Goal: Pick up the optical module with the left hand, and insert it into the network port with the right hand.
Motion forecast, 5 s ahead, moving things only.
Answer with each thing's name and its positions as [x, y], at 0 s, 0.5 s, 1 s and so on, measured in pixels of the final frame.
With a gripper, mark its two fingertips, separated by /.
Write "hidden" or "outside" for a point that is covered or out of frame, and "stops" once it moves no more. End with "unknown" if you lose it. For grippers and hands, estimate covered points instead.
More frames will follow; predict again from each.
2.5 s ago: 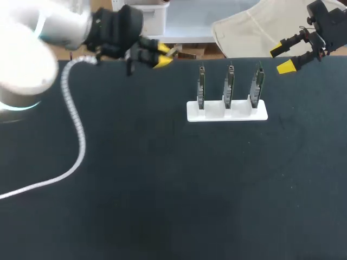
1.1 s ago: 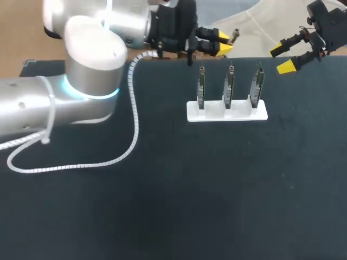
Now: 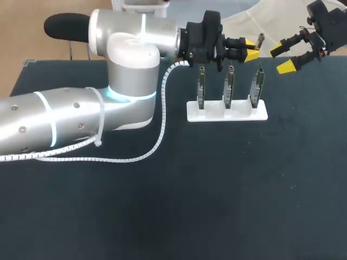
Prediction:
small metal optical module: [259, 44] [265, 44] [267, 44] [268, 45] [268, 46] stops
robot's left gripper: [257, 49]/[258, 53] [264, 49]/[265, 53] [266, 50]/[266, 53] [266, 53]/[266, 56] stops
robot's right gripper: [278, 70]/[271, 55] [278, 70]/[271, 55] [278, 70]/[271, 55] [278, 70]/[271, 55] [278, 70]/[271, 55] [278, 70]/[271, 55] [278, 70]/[271, 55] [278, 65]/[272, 49] [277, 52]/[272, 34] [275, 50]/[266, 31] [271, 53]/[262, 35]

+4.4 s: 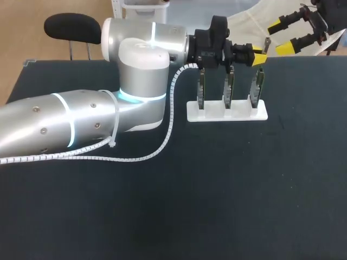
robot's left gripper: [264, 54]/[265, 57] [264, 54]/[265, 57] [264, 54]/[265, 57] [264, 54]/[265, 57] [264, 55]/[265, 58] [262, 47]/[267, 65] [259, 47]/[265, 68] [254, 50]/[258, 70] [253, 53]/[257, 71] stops
robot's right gripper: [276, 50]/[268, 32] [271, 53]/[263, 34] [269, 53]/[261, 34] [267, 47]/[264, 40] [267, 45]/[265, 42] stops

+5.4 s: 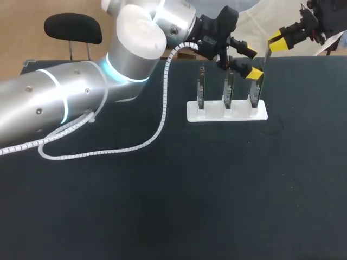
small metal optical module: [268, 53] [269, 54] [265, 57] [262, 60] [262, 60] [262, 62] [261, 64] [261, 66] stops
robot's right gripper: [269, 47]/[268, 44] [271, 48]/[269, 45] [268, 54]/[266, 51] [264, 55]/[263, 52] [264, 55]/[262, 52] [263, 57]/[262, 54] [263, 59]/[261, 56] [263, 61]/[261, 56] [269, 62]/[263, 44] [278, 59]/[272, 41] [279, 56]/[275, 45]

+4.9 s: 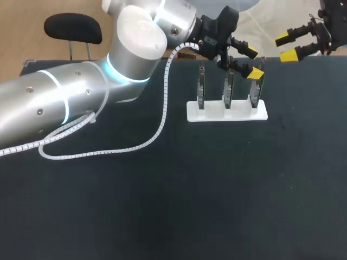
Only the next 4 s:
small metal optical module: [261, 67] [261, 67] [261, 68] [260, 70] [259, 72] stops
robot's right gripper: [280, 57]/[275, 43] [273, 50]/[273, 49] [264, 53]/[264, 53] [261, 55]/[261, 55] [261, 59]/[261, 59] [260, 62]/[260, 62] [260, 63]/[260, 63] [260, 64]/[260, 64] [259, 61]/[259, 61]

